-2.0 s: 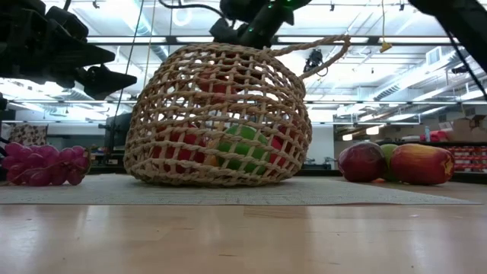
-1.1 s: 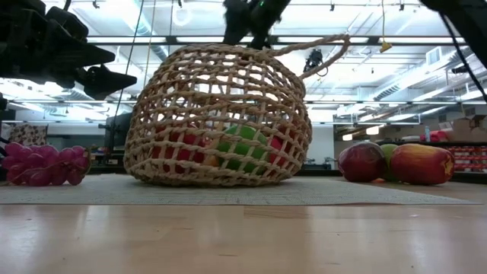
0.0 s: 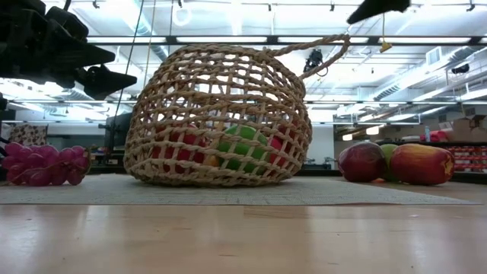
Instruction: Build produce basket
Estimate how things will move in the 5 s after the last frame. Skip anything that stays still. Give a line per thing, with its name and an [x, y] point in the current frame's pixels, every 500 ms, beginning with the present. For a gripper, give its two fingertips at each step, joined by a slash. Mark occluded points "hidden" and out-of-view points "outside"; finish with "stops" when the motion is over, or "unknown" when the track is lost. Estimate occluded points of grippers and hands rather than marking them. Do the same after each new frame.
red-yellow mango: [422, 164] [422, 164] [422, 164] [422, 164] [422, 164] [422, 164] [422, 164] [423, 165] [421, 152] [377, 87] [352, 48]
robot's right gripper: outside/[349, 24] [378, 13]/[388, 39] [385, 58]/[402, 69] [387, 63]/[405, 71] [392, 87]/[412, 89] [411, 129]/[433, 128] [399, 139]/[423, 135] [398, 165]/[425, 160] [407, 176]/[433, 170] [382, 138]/[398, 150] outside/[306, 27]

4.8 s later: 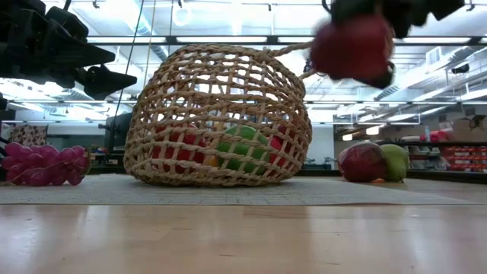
red-yellow mango: [352, 48] hidden hidden [280, 5] [264, 16] [246, 21] [240, 14] [243, 29] [262, 38] [278, 36] [269, 41]
robot's right gripper: [332, 21]/[333, 78] outside outside outside/[278, 2] [246, 28]/[263, 22] [226, 12]/[245, 13] [222, 11]/[240, 13] [224, 25]/[241, 30] [245, 38]/[260, 44] [261, 32]/[273, 43] [254, 37]/[262, 51]

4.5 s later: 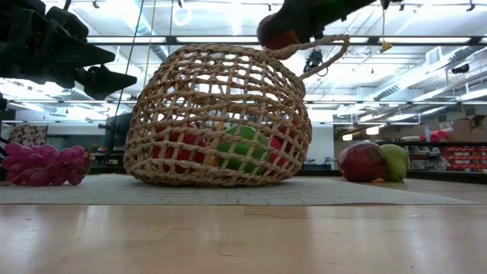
red-yellow mango: [278, 36] [269, 41] [267, 42] [267, 42] [267, 42] [268, 43] [266, 43] [261, 38] [258, 35] [261, 41] [261, 32]
robot's right gripper: [261, 32]/[273, 43] [254, 37]/[262, 51] [253, 34]/[261, 50] [253, 34]/[260, 50] [254, 35]/[261, 51] [254, 37]/[261, 53] [254, 36]/[261, 53] [246, 34]/[252, 53] [246, 25]/[251, 47] [246, 34]/[254, 60] [243, 5]/[251, 36]

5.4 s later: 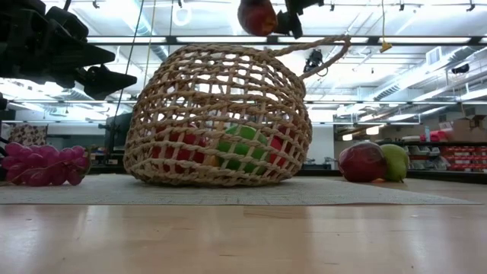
red-yellow mango: [257, 15] [253, 17] [250, 19] [251, 12] [254, 4] [256, 1] [256, 0] [257, 1] [256, 2] stops
robot's right gripper: [242, 2]/[253, 29] [238, 18]/[252, 40] [233, 12]/[244, 34] [243, 9]/[245, 8] [247, 13]/[245, 0] [246, 2]/outside [249, 4]/outside [250, 5]/outside [254, 20]/[248, 4] [243, 9]/outside [250, 9]/outside

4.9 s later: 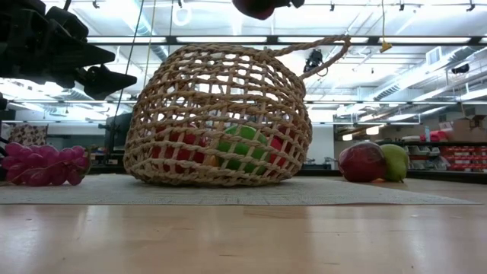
red-yellow mango: [253, 0] [250, 4] [248, 14] [247, 35] [230, 72] [225, 98] [219, 103] [218, 126] [219, 139] stops
robot's right gripper: [248, 10]/outside [238, 5]/[242, 3] outside/[242, 28] [229, 21]/[244, 51] [209, 65]/[227, 85] [211, 99]/[221, 110] [208, 105]/[211, 109] [203, 99]/[206, 107] [214, 67]/[218, 72] [268, 54]/[274, 60] [286, 56]/[295, 61]

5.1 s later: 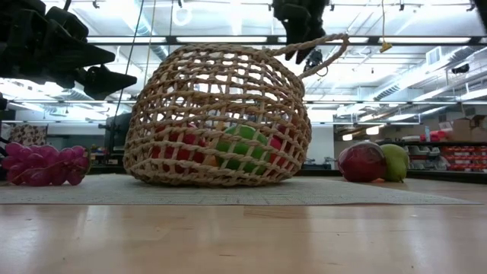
pinkish-red round fruit: hidden hidden hidden hidden [351, 163] [348, 159] [334, 135] [299, 82] [267, 14] hidden hidden
robot's right gripper: [286, 59]/[296, 64] [313, 97]/[327, 101] [328, 123]/[348, 127] [332, 151]/[356, 151] [337, 167]/[359, 164] [338, 172]/[356, 170] [321, 144]/[339, 146] [279, 81]/[293, 93] outside/[255, 23] outside outside

